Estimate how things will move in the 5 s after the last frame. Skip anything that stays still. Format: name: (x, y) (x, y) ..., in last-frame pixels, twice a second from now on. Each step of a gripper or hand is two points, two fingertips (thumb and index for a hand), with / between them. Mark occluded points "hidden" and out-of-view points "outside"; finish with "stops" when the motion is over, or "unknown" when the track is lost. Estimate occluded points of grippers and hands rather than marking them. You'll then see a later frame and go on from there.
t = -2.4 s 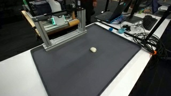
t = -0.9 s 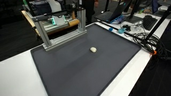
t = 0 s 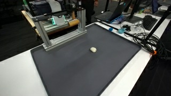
gripper: (70, 3)/(79, 1) (68, 6)/(78, 5) (69, 6)/(77, 4) (68, 6)/(76, 4) (69, 6)/(76, 5) (69, 6)/(75, 5) (69, 6)/(76, 5) stops

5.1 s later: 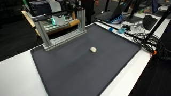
wooden hand roller: (74, 20) (74, 21) (75, 21) (74, 21) (74, 20) (74, 20) (74, 20) (76, 19) (82, 19) (88, 25) (88, 25)
human hand: (95, 5)/(96, 6) (95, 5)/(96, 6) (95, 5)/(96, 6) (95, 5)/(96, 6) (95, 5)/(96, 6) (95, 5)/(96, 6) (95, 5)/(96, 6) (94, 4)/(95, 6) (95, 4)/(96, 6) (99, 7)/(100, 9) (106, 7)/(107, 9)
gripper: (70, 7)/(76, 5) (70, 7)/(75, 5) (70, 7)/(76, 5) (70, 7)/(75, 5) (70, 8)/(76, 6) (70, 9)/(75, 8) (70, 9)/(74, 7) (71, 7)/(75, 6) (78, 4)/(83, 3) (84, 11)/(89, 10) (84, 11)/(89, 10)

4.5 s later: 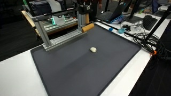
wooden hand roller: (88, 25) (88, 25) (96, 34) (97, 44) (95, 46) (95, 46) (94, 46) (93, 46) (92, 46) (93, 47) (94, 48)
human hand: (99, 7)/(100, 9) (106, 7)/(107, 9) (102, 7)/(103, 9) outside outside outside outside outside outside outside outside
gripper: (84, 11)/(89, 10) (84, 11)/(89, 9) (94, 21)/(99, 20) (96, 33)/(100, 32) (94, 35)/(98, 33) (94, 35)/(98, 33) (93, 35)/(97, 34) (92, 35)/(96, 34) (91, 35)/(95, 33) (92, 36)/(97, 34) (93, 37)/(98, 35)

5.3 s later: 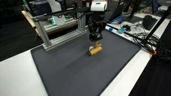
wooden hand roller: (95, 49) (97, 50) (99, 47) (97, 46) (94, 48) (92, 46) (89, 44) (90, 42) (97, 37) (98, 39) (96, 42)
gripper: (94, 38)/(99, 37) (95, 40)/(100, 38) (96, 33)/(101, 31) (95, 36)/(100, 34) (92, 37)/(97, 35) (90, 36)/(94, 34) (87, 35)/(91, 34) (88, 32)/(93, 30) (95, 23)/(98, 20) (98, 26)/(99, 23) (99, 29)/(98, 27)

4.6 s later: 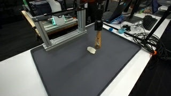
wooden hand roller: (98, 40) (95, 43) (93, 45) (92, 46) (91, 47) (92, 46) (93, 46) (92, 47) (89, 49) (82, 52) (87, 50)
gripper: (99, 26)/(99, 24) (98, 30)/(97, 28) (94, 33)/(91, 30) (94, 35)/(91, 32) (93, 37)/(90, 34) (95, 36)/(92, 34) (96, 36)/(93, 34) (94, 37)/(91, 34) (93, 38)/(90, 35) (87, 42)/(84, 39) (88, 39)/(86, 37)

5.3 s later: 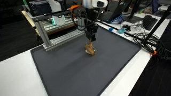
wooden hand roller: (90, 49) (92, 47) (94, 46) (95, 42) (92, 39) (90, 39) (88, 41) (89, 43) (91, 45) (90, 47) (90, 49)
gripper: (92, 37)/(89, 35) (93, 37)/(89, 35) (96, 36)/(93, 34) (100, 29)/(96, 27) (92, 28)/(90, 25) (92, 28)/(90, 25) (89, 30)/(90, 28) (90, 31)/(91, 28) (91, 35)/(94, 32) (92, 38)/(94, 35) (91, 38)/(93, 35)

